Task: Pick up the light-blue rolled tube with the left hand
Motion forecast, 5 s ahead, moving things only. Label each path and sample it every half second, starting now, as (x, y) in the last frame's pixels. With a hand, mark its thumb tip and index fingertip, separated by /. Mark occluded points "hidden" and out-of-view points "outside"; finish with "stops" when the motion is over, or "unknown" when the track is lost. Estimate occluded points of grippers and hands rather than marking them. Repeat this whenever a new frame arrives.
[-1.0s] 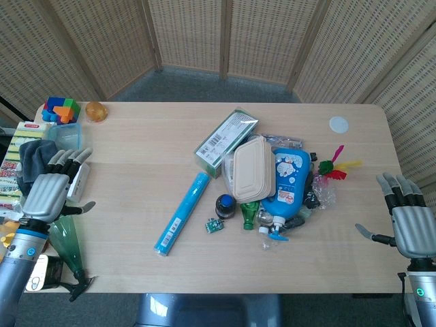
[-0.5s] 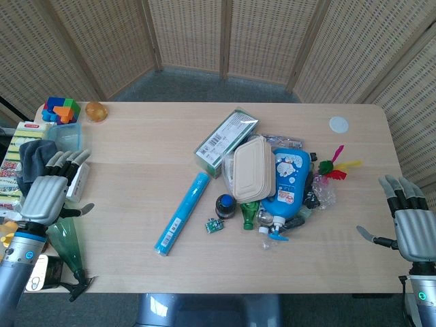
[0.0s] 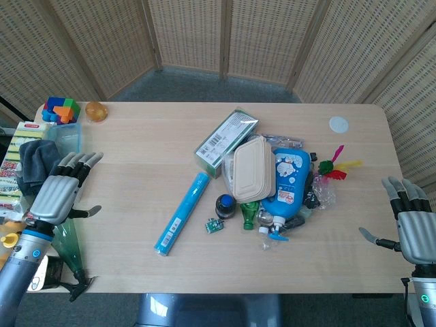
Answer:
light-blue rolled tube: (182, 214) (182, 214) (182, 214) (182, 214) (182, 214) (178, 215) (175, 216) (173, 214) (172, 210) (172, 199) (174, 171)
left robot hand: (101, 206)/(102, 153) (116, 211)/(136, 166) (140, 215)/(173, 181) (153, 220)/(189, 196) (163, 223)/(201, 202) (166, 221)/(194, 208) (166, 221)/(190, 209) (166, 220)/(188, 208) (167, 217)/(186, 203) (168, 206)/(184, 191) (171, 179)/(181, 163)
right robot hand: (360, 228)/(383, 178) (362, 228)/(386, 179) (369, 229)/(397, 180) (378, 231)/(408, 183) (383, 232)/(415, 183) (385, 232)/(418, 184) (388, 234)/(421, 185) (386, 233)/(418, 185) stops

